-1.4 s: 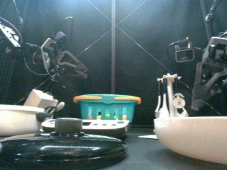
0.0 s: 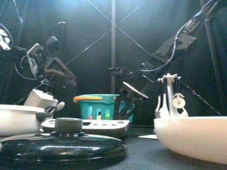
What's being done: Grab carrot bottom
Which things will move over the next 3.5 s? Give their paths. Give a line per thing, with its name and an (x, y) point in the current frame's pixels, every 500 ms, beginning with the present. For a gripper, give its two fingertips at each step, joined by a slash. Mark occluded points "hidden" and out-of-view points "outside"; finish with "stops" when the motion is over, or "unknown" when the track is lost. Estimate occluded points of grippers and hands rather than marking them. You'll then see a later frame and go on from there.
right gripper: (114, 124)/(118, 123) (117, 127)/(122, 126) (118, 128)/(123, 127) (118, 126)/(123, 125) (118, 125)/(122, 124) (117, 124)/(124, 124) (119, 129)/(129, 129) (123, 130)/(130, 128)

